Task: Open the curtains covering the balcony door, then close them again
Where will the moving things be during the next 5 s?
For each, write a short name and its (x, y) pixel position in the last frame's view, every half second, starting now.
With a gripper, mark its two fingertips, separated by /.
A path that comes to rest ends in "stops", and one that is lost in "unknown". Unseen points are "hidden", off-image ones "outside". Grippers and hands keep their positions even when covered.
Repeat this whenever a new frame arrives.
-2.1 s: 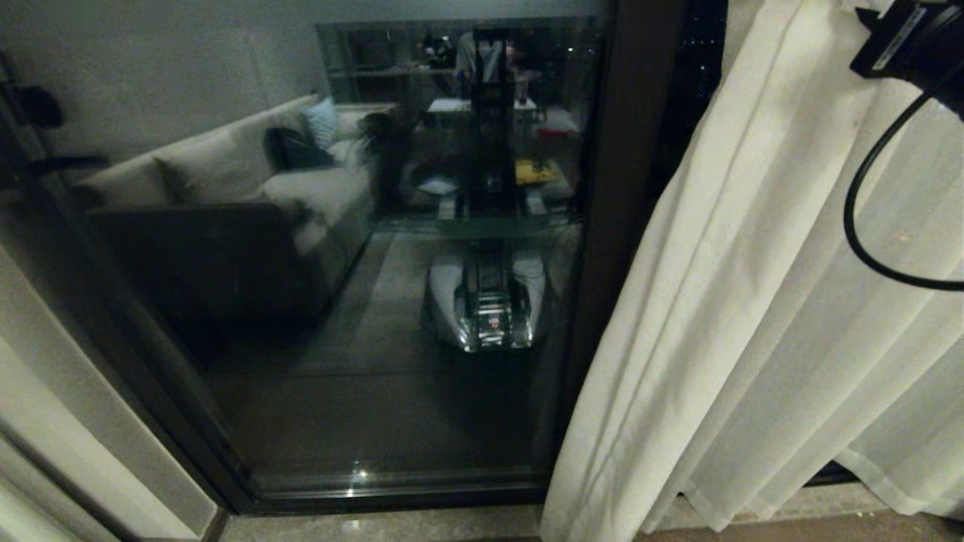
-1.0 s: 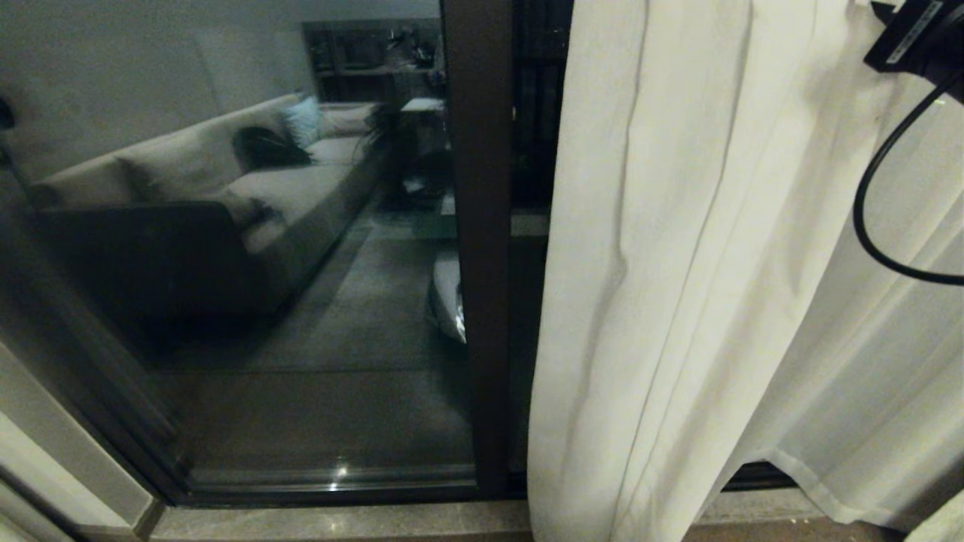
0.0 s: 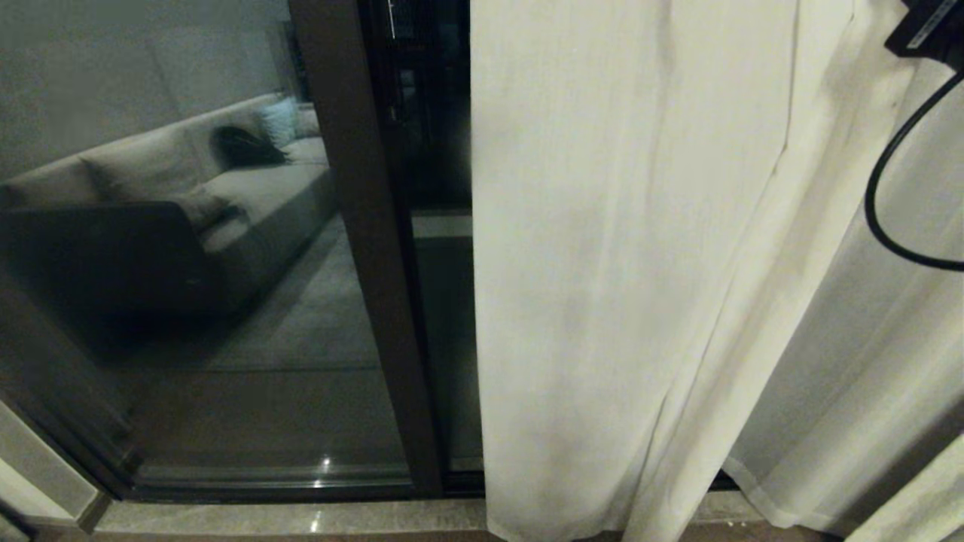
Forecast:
white sheer curtain: (711, 262) (695, 262) (671, 261) (631, 257) (593, 251) (595, 248) (615, 248) (633, 248) (662, 246) (701, 259) (743, 283)
right gripper: (869, 0)/(877, 0) (871, 0)/(879, 0) (873, 0)/(881, 0) (878, 0)/(886, 0) (875, 0)/(883, 0) (874, 0)/(882, 0) (883, 0)/(891, 0) (901, 0)/(908, 0) outside outside outside

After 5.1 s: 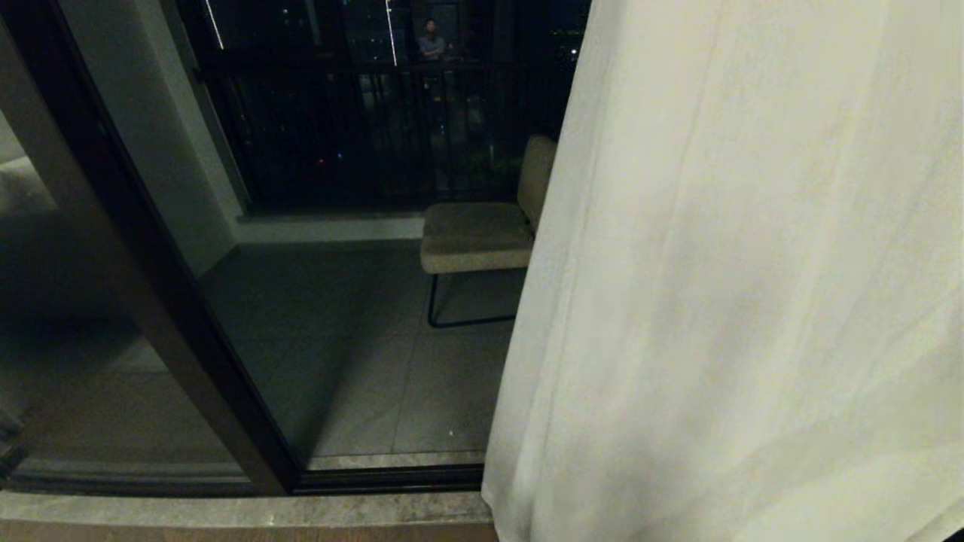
white sheer curtain: (749, 286) (768, 289) (782, 292) (794, 295) (800, 295) (801, 294) (800, 294) (800, 291) (789, 274) stops

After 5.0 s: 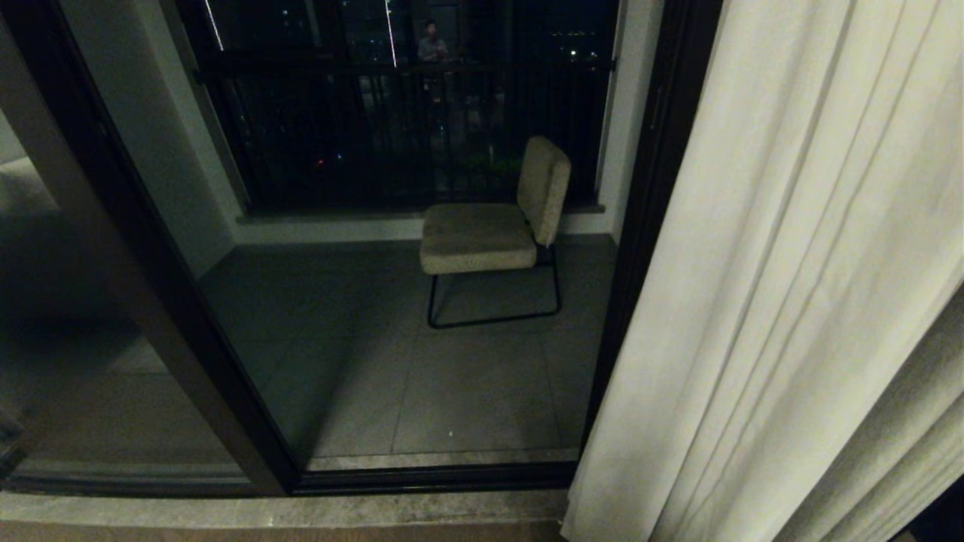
right gripper: outside outside (825, 114)/(831, 100) (753, 121)/(759, 108) (759, 110)/(776, 96) (810, 100)/(827, 87) (871, 97)/(887, 85) (892, 104)/(908, 93) outside outside outside

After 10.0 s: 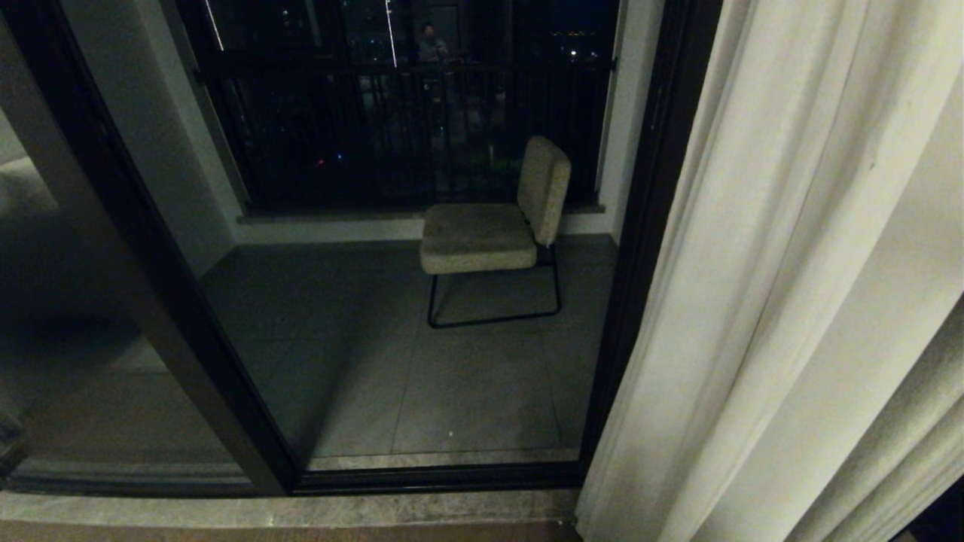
white sheer curtain: (792, 271) (792, 271) (792, 271) (792, 271) (792, 271) (792, 271) (792, 271) (792, 272) (798, 275) (817, 289) (834, 307)
right gripper: outside outside outside (864, 43)/(870, 32) (867, 20)/(873, 11) (883, 4)/(889, 0) (902, 0)/(910, 0) (911, 0)/(918, 0) (918, 0)/(925, 0) stops

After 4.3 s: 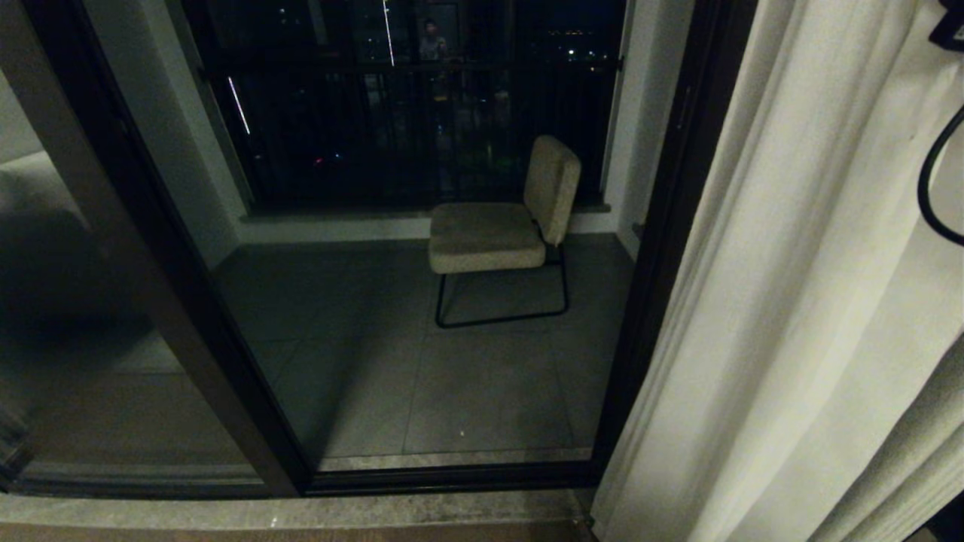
white sheer curtain: (809, 280) (826, 298) (843, 317) (840, 334) (838, 339) (846, 341) (854, 343) stops

